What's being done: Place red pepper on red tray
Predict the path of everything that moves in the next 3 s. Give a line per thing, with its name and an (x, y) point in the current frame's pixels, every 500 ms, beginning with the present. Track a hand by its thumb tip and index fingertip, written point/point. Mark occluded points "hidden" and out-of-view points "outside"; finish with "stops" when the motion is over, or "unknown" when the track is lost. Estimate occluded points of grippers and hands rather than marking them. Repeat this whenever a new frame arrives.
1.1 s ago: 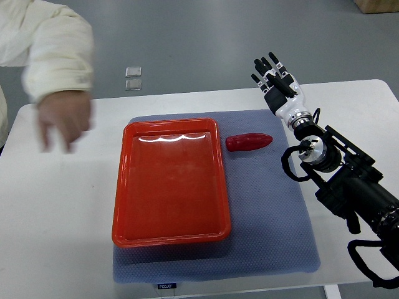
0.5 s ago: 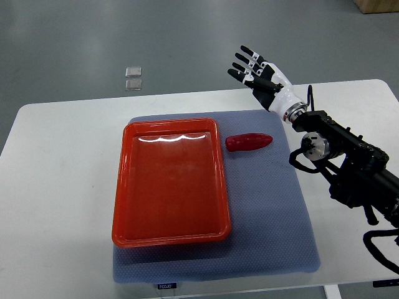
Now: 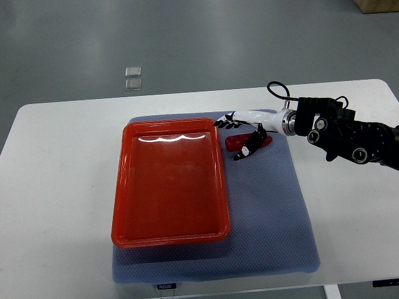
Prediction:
red pepper: (249, 142) (248, 143) (227, 140) (191, 136) (174, 142) (181, 159) (181, 161)
black and white robot hand: (235, 159)/(215, 125) (246, 154)/(231, 133) (231, 149)/(216, 133) (197, 144)/(181, 128) (180, 150)/(164, 136) (186, 167)/(169, 149) (187, 171)/(164, 145)

